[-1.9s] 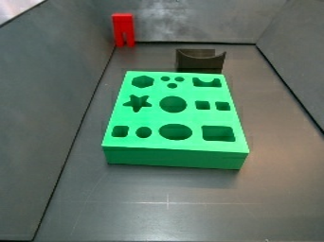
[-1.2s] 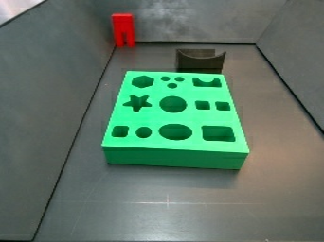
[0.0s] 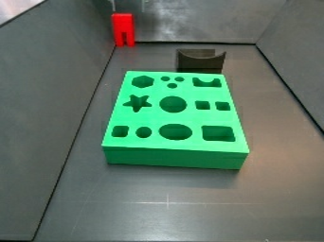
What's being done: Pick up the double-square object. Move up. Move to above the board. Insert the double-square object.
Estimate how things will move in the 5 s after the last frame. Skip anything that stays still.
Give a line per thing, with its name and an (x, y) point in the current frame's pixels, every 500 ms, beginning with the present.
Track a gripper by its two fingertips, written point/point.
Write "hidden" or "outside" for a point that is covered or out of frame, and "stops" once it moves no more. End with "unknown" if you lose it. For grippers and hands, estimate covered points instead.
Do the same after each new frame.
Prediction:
red double-square block: (124, 30) (124, 30) (124, 30) (123, 30) (122, 29) (122, 30) (123, 28) (123, 24) (120, 11) (118, 2) hidden
gripper: (142, 11)/(117, 11) (132, 15)/(107, 15) (135, 21)/(111, 20) (130, 20)/(106, 20) (132, 23)/(108, 22) (128, 22)/(117, 22) (128, 23)/(117, 22) (128, 17)/(117, 17) (126, 2)/(115, 2) outside outside

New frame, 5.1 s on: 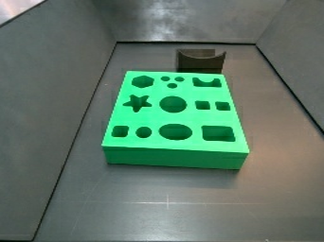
red double-square block: hidden hidden hidden hidden hidden (145, 0) (160, 0) (176, 0) (188, 17) (201, 39) (211, 59)
gripper: outside outside outside outside outside outside outside outside outside (216, 24)/(190, 24) (223, 50)/(200, 50)

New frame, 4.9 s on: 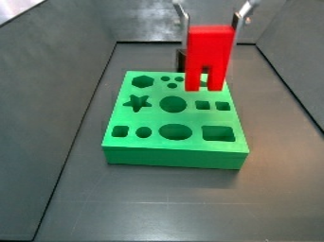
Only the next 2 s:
red double-square block: (208, 57) (223, 68) (230, 75) (223, 79) (217, 81)
gripper: (221, 45)/(198, 45) (235, 56)/(212, 57) (242, 65)/(220, 65) (235, 69)/(214, 70) (225, 76)/(204, 76)

